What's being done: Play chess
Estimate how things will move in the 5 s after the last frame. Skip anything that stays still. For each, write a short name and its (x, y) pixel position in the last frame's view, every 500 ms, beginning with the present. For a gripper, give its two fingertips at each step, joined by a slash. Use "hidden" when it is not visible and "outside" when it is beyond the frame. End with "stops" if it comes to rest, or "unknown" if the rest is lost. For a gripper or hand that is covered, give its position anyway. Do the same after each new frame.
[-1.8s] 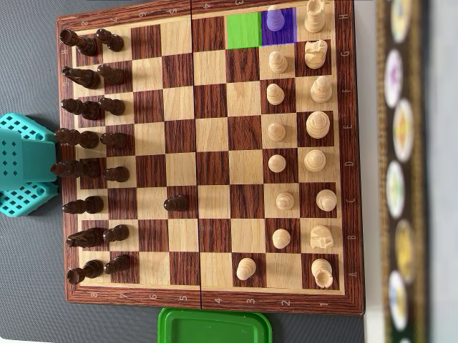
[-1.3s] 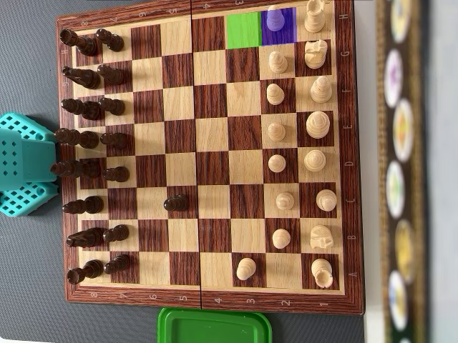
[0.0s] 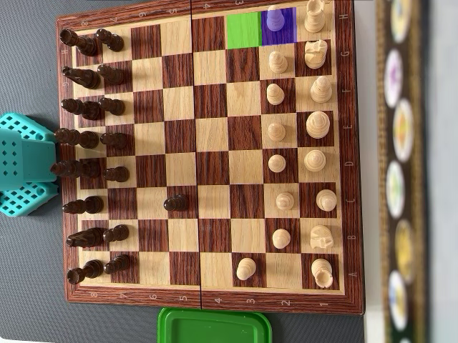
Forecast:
gripper: outside outside outside outside (27, 50)/(34, 78) (88, 50)/(97, 71) (115, 43)/(125, 64) (162, 36)/(172, 55) (176, 44)/(185, 62) (230, 30)/(239, 48) (253, 21)/(262, 39)

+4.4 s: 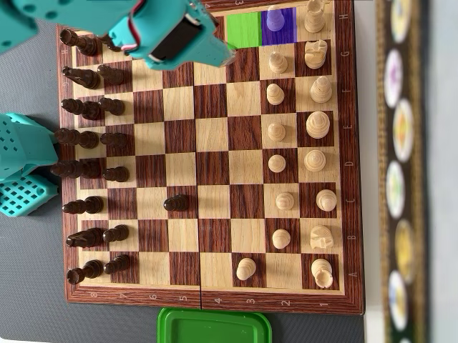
white pawn: (276, 19) (276, 19) (276, 19) (276, 19) (276, 19) (276, 19) (276, 19) (276, 19) (276, 19) (272, 19) (254, 23)
gripper: (223, 32)/(232, 50) (252, 22)/(260, 39) (251, 19)/(260, 37) (263, 16)/(272, 33) (270, 13)/(279, 30) (278, 12)/(287, 29) (280, 16)/(289, 33) (280, 16)/(289, 33) (280, 16)/(283, 21) (280, 16)/(282, 20) (261, 19)/(263, 24)

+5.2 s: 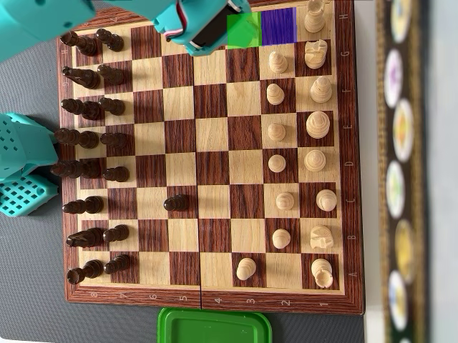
white pawn: (247, 25) (241, 25) (237, 26) stops
gripper: (253, 22)/(255, 27) (249, 11)/(252, 15) (239, 22)/(241, 26) (239, 22)/(241, 26) (240, 22)/(248, 37) (241, 9)/(250, 24) (223, 2)/(232, 20) (204, 62)/(210, 84) (166, 136)/(166, 136) (134, 168)/(134, 168) (142, 169)/(142, 169)

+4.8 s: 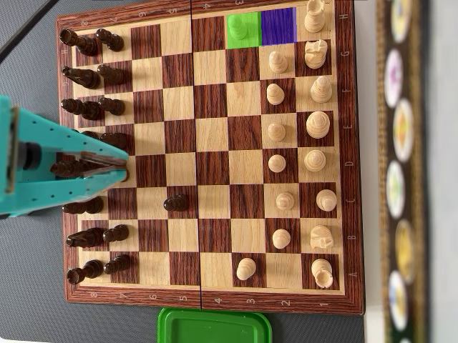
gripper: (135, 168)/(135, 168) (154, 170)/(154, 170) (162, 171)/(162, 171) (174, 171)/(174, 171) (178, 171)/(178, 171) (177, 171)/(177, 171) (168, 171)/(168, 171) (8, 157)/(8, 158) outside outside outside

